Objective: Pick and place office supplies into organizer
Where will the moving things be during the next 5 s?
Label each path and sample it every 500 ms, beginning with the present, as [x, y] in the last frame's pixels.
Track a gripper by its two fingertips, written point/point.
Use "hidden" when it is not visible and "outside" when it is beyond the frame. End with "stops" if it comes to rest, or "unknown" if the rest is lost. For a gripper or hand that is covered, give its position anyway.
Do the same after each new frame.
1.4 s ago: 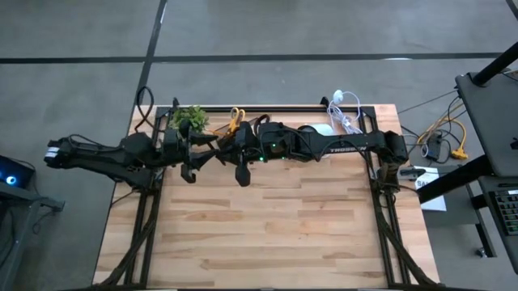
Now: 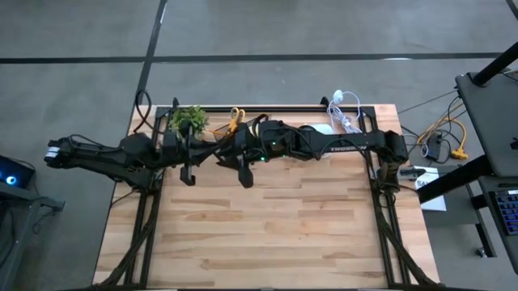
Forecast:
black pen: [217, 148] [218, 139] [219, 131] [222, 122] [225, 122] [226, 127] [226, 130] stops
robot's left gripper: [215, 141]/[215, 142] [206, 127]/[206, 128] [205, 114]/[205, 114] [222, 107]/[222, 107] [230, 107]/[230, 108] [225, 112]/[226, 112] [229, 115]/[231, 117] [234, 111]/[237, 116] [229, 123]/[229, 123] [217, 147]/[217, 147] [205, 155]/[205, 155]
robot's right gripper: [217, 164]/[217, 157] [240, 179]/[239, 169] [270, 161]/[268, 152] [283, 145]/[282, 137] [286, 146]/[285, 138] [286, 145]/[285, 137] [286, 144]/[285, 137] [289, 145]/[288, 139] [299, 129]/[298, 124] [295, 136]/[295, 133] [297, 128]/[297, 124]

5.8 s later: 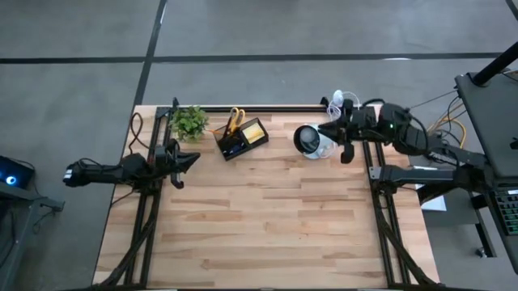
robot's left gripper: [200, 155]/[200, 155] [201, 155]/[201, 155] [201, 155]/[201, 155] [201, 155]/[201, 155] [206, 168]/[206, 168] stops
robot's right gripper: [316, 128]/[316, 125] [319, 139]/[319, 138] [328, 151]/[328, 151] [331, 165]/[331, 165] [327, 169]/[327, 169] stops

